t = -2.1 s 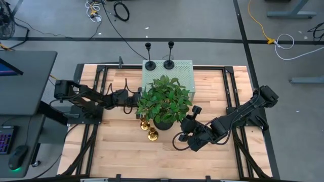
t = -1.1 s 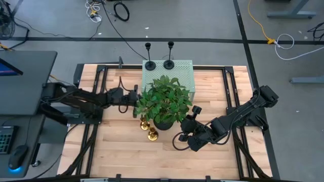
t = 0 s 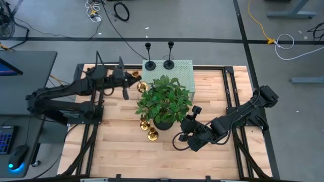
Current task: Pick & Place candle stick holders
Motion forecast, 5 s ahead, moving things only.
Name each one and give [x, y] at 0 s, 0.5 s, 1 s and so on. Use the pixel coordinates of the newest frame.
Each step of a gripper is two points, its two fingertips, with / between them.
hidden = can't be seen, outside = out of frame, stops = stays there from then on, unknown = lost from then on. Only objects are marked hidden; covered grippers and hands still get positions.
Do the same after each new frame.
tall gold candlestick holder: [139, 81] [146, 75] [149, 76] stops
robot's left gripper: [142, 77]/[142, 78] [149, 71]/[149, 71] [153, 72]/[153, 72] [153, 71]/[153, 73] [151, 67]/[153, 71] [152, 67]/[153, 71] [151, 66]/[153, 73] [147, 70]/[149, 77] [139, 85]/[139, 93] [137, 111]/[136, 117] [139, 116]/[139, 122]

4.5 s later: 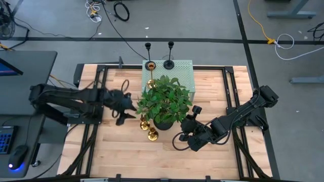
medium gold candlestick holder: [144, 123] [144, 123] [144, 123] [144, 123] [144, 123] [144, 124] [141, 126] [137, 132] [141, 139] [151, 150] [157, 165]
robot's left gripper: [137, 111]/[136, 117] [139, 116]/[139, 122] [142, 118]/[141, 124] [145, 119]/[145, 125] [146, 121]/[146, 124] [146, 122]/[146, 122] [143, 125]/[143, 125] [138, 127]/[138, 127] [142, 137]/[142, 138] [153, 153]/[153, 153] [160, 170]/[160, 170]
robot's right gripper: [177, 116]/[178, 115] [177, 116]/[177, 115] [177, 116]/[177, 115] [177, 117]/[177, 115] [176, 117]/[177, 115] [176, 116]/[177, 115] [176, 118]/[176, 116] [174, 123]/[175, 122] [172, 145]/[172, 143] [172, 163]/[172, 161] [169, 173]/[169, 172]

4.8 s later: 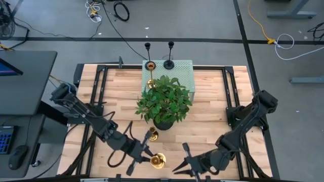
medium gold candlestick holder: [157, 161] [157, 172] [158, 171] [159, 169] [161, 165] [163, 163] [163, 164] [164, 165] [179, 161] [186, 141] [192, 118]
robot's left gripper: [159, 163]/[159, 163] [159, 174]/[159, 175] [160, 172]/[160, 173] [160, 172]/[160, 173] [161, 172]/[160, 172] [165, 163]/[165, 164] [165, 164]/[165, 164] [165, 164]/[163, 168] [163, 164]/[160, 170] stops
robot's right gripper: [173, 174]/[173, 173] [167, 172]/[166, 170] [165, 172]/[164, 169] [161, 174]/[159, 164] [159, 174]/[156, 164] [158, 172]/[155, 163] [157, 167]/[156, 167] [157, 168]/[157, 168] [170, 162]/[170, 162] [187, 143]/[187, 143] [196, 111]/[196, 111]

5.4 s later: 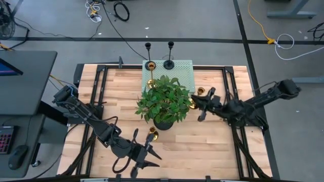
medium gold candlestick holder: [196, 99] [189, 91] [181, 83] [175, 76] [174, 77] stops
robot's left gripper: [163, 160]/[160, 166] [165, 151]/[163, 157] [169, 142]/[167, 148] stops
robot's right gripper: [191, 96]/[191, 96] [188, 83]/[188, 83] [179, 79]/[179, 79] [170, 75]/[170, 75] [168, 76]/[168, 75] [167, 77]/[167, 77] [167, 78]/[167, 77] [167, 78]/[167, 77] [166, 79]/[167, 75] [170, 80]/[172, 74] [177, 94]/[178, 87]

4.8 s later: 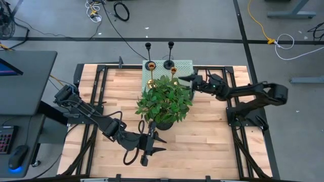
robot's right gripper: [177, 84]/[178, 78] [176, 101]/[176, 94] [172, 105]/[173, 99] [166, 109]/[167, 102] [167, 107]/[168, 101] [167, 105]/[169, 99] [160, 107]/[162, 101] [161, 104]/[161, 103] [161, 103]/[161, 103] [172, 101]/[172, 100] [182, 100]/[182, 99]

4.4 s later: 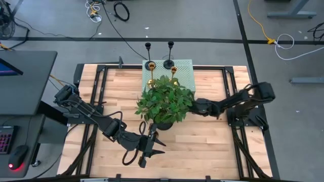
black candlestick holder: hidden hidden [193, 82] [192, 74] [189, 62] [186, 58] stops
robot's right gripper: [169, 101]/[169, 101] [180, 99]/[180, 99] [187, 91]/[187, 90] [189, 69]/[189, 69] [186, 57]/[186, 57] [181, 53]/[181, 53] [182, 50]/[182, 50] [180, 51]/[180, 51] [180, 52]/[181, 51] [180, 52]/[183, 49] [180, 55]/[184, 50]

